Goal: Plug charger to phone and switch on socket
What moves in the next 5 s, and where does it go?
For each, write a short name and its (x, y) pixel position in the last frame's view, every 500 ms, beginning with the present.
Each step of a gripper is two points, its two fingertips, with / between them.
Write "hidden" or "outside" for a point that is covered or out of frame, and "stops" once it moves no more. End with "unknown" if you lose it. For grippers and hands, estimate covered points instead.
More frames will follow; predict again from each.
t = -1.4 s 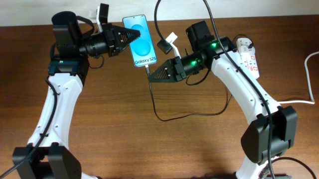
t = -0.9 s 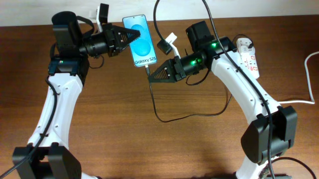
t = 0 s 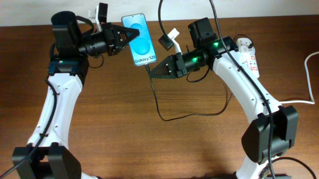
blue Galaxy phone: (139, 40) (140, 42) (142, 43) (143, 45) (144, 48) (143, 52) (152, 60) (157, 70) (155, 77) (155, 83) (154, 84)
black charging cable: (198, 114) (198, 114) (198, 114) (198, 113) (198, 111) (197, 112) (199, 116) (200, 117) (202, 121) (204, 124) (205, 125)
robot's left gripper: (139, 33)/(139, 33) (137, 32)/(137, 32) (136, 32)/(136, 32) (142, 37)/(142, 37) (144, 43)/(144, 43) (143, 49)/(143, 49) (151, 50)/(151, 50) (159, 68)/(159, 68) (156, 73)/(156, 73) (155, 79)/(155, 79) (152, 80)/(155, 79)
robot's right gripper: (150, 75)/(150, 75) (149, 73)/(149, 73) (148, 69)/(148, 70) (156, 69)/(162, 73) (177, 58)/(182, 59) (177, 62)/(187, 64) (192, 65)/(203, 73) (206, 66)/(216, 75) (206, 67)/(217, 76) stops

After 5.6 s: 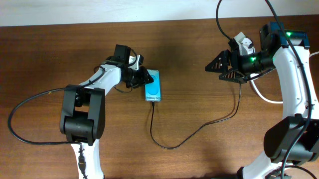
robot's left gripper: (148, 83)/(153, 81) (148, 83)/(154, 81) (146, 84)/(153, 81) (144, 84)/(152, 81) (143, 84)/(152, 81) (124, 82)/(135, 77) (71, 81)/(98, 75) (56, 126)/(91, 120) (56, 128)/(92, 122) outside/(69, 171) outside/(79, 175)
robot's right gripper: (207, 69)/(219, 77) (207, 69)/(219, 77) (207, 69)/(219, 77) (207, 69)/(219, 77) (207, 69)/(219, 77) (208, 69)/(221, 76) (247, 59)/(276, 54) outside (268, 171)/(318, 149) (254, 108)/(293, 99) (256, 67)/(256, 67)

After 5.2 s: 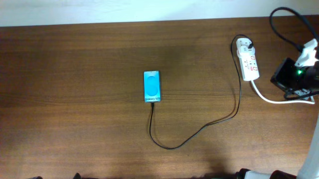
black charging cable: (205, 125) (205, 125) (205, 125) (205, 125) (205, 125) (205, 125) (205, 125) (206, 127) (208, 129) (209, 132) (209, 132)
white power strip: (248, 59) (248, 59) (248, 59) (248, 59) (248, 59) (248, 59) (248, 59) (243, 60) (235, 61) (223, 62) (223, 62)
robot's right gripper: (272, 80)/(272, 80) (257, 63)/(257, 63) (258, 58)/(259, 58) (256, 57)/(256, 57) (256, 56)/(256, 56) (254, 56)/(254, 56) (253, 57)/(253, 57) (252, 56)/(252, 56) (239, 55)/(240, 55) (236, 56)/(236, 56) (234, 59)/(234, 59)

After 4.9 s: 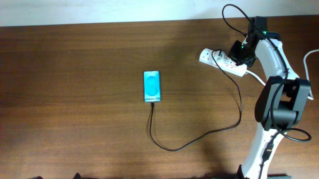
robot's right gripper: (233, 59)/(233, 59) (240, 47)/(240, 47) (236, 55)/(236, 55) (232, 54)/(232, 54) (227, 55)/(227, 55) (227, 56)/(227, 56) (225, 58)/(225, 58) (226, 55)/(226, 55) (226, 56)/(226, 56) (226, 57)/(226, 58) (227, 62)/(227, 62)

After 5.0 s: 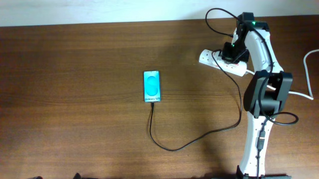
robot's left gripper: outside/(79, 175) outside/(79, 175) outside/(79, 175) outside/(79, 175) outside/(79, 175) outside/(79, 175) outside/(79, 175) outside/(79, 175) outside/(79, 175) (22, 155)/(58, 139) (59, 122)/(83, 109)
robot's right gripper: (227, 62)/(227, 62) (227, 56)/(227, 56) (226, 55)/(226, 55) (226, 56)/(226, 56) (225, 57)/(225, 58) (224, 66)/(224, 66) (263, 54)/(263, 54) (300, 28)/outside outside outside (244, 116)/(280, 107)

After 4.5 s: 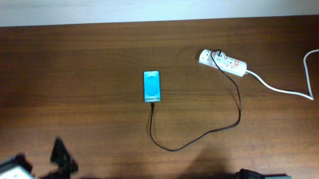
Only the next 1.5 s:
robot's left gripper: (22, 155)/(58, 139) (59, 122)/(83, 109) (81, 111)/(109, 115) (79, 114)/(106, 113)
robot's right gripper: outside (244, 116)/(280, 107) (236, 101)/(262, 102) (232, 106)/(256, 108)

